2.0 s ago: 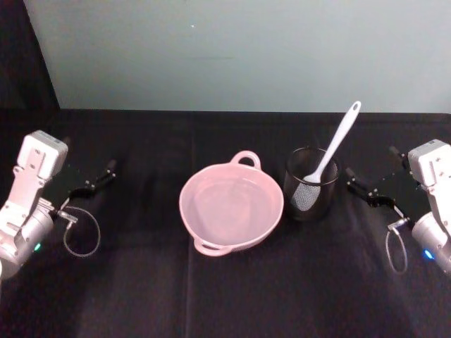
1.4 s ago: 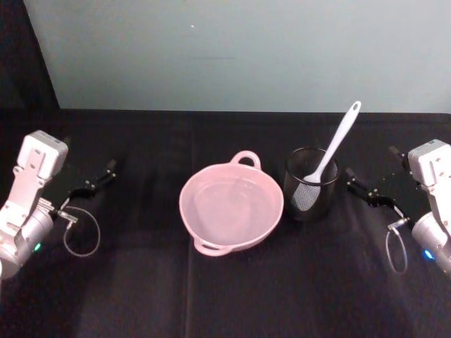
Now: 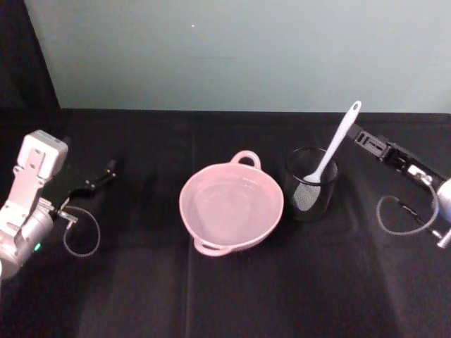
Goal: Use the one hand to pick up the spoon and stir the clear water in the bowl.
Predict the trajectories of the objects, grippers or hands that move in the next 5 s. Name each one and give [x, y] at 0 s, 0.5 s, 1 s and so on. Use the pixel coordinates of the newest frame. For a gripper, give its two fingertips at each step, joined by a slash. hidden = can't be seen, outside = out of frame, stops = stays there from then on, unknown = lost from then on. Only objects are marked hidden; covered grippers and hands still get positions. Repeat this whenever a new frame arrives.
white spatula spoon: [326, 158] [326, 158] [326, 158] [326, 157] [325, 152] [328, 132] [300, 110] [249, 138] [234, 177] [212, 171] [233, 158]
robot's right gripper: [349, 131]/[375, 140] [327, 124]/[353, 131] [325, 123]/[350, 130] [330, 125]/[345, 128] [338, 127]/[342, 128] [339, 99]/[343, 98] [309, 58]/[314, 54] [247, 116]/[251, 111] [233, 166]/[237, 162] [208, 150]/[212, 146] [239, 129]/[243, 125]

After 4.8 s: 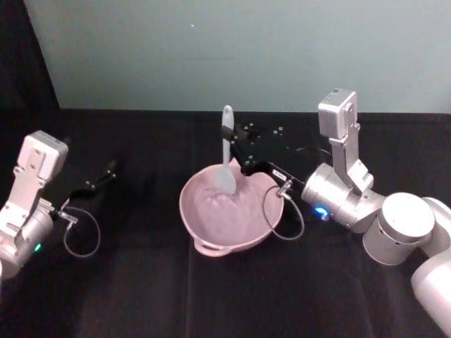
white spatula spoon: [225, 151] [244, 168] [241, 156] [238, 144] [241, 144] [245, 144] [248, 144] [224, 172] [229, 168] [247, 153] [239, 177]
robot's right gripper: [225, 131]/[229, 127] [241, 151]/[245, 147] [202, 157]/[207, 153] [235, 124]/[240, 120] [238, 165]/[242, 161] [204, 148]/[209, 144] [248, 125]/[253, 121] [234, 161]/[239, 157] [210, 142]/[215, 138] [250, 131]/[255, 127] [220, 161]/[225, 157]

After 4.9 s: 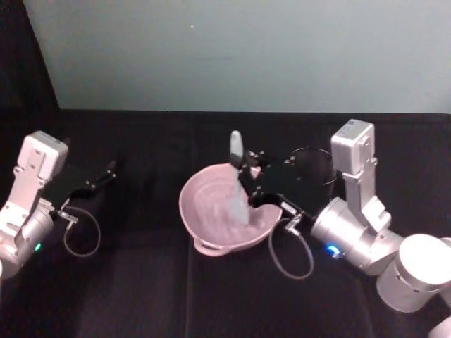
white spatula spoon: [237, 179] [244, 167] [251, 155] [236, 156] [206, 165] [204, 171] [203, 177] [208, 174] [239, 146] [233, 172] [229, 179]
robot's right gripper: [229, 160]/[234, 156] [201, 145]/[206, 141] [241, 119]/[246, 116] [236, 153]/[240, 150] [204, 140]/[209, 137] [242, 121]/[247, 118] [235, 158]/[239, 154] [197, 147]/[201, 143] [235, 124]/[240, 121] [232, 153]/[237, 149] [206, 138]/[211, 135]

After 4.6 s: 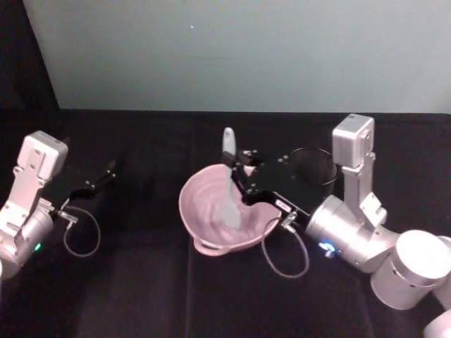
white spatula spoon: [229, 179] [229, 180] [228, 180] [228, 181] [213, 154] [225, 168] [223, 180] [225, 160] [237, 154] [225, 170] [213, 164]
robot's right gripper: [225, 157]/[229, 153] [214, 128]/[219, 125] [254, 128]/[259, 125] [223, 160]/[228, 156] [209, 131]/[214, 128] [254, 119]/[259, 116] [218, 160]/[223, 157] [207, 134]/[212, 131] [244, 125]/[249, 122] [219, 157]/[223, 154] [203, 137]/[208, 133]

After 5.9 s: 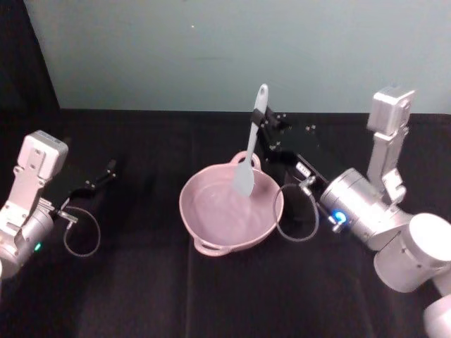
white spatula spoon: [251, 142] [297, 113] [334, 104] [337, 124] [331, 140] [326, 152] [324, 158] stops
robot's right gripper: [255, 113]/[260, 111] [311, 63]/[315, 62] [356, 69]/[361, 69] [354, 91]/[358, 91] [344, 111]/[347, 111] [339, 122]/[343, 122] [336, 129]/[340, 129] [334, 128]/[341, 129] [326, 127]/[347, 129] [318, 137]/[351, 130] [337, 144]/[377, 126]

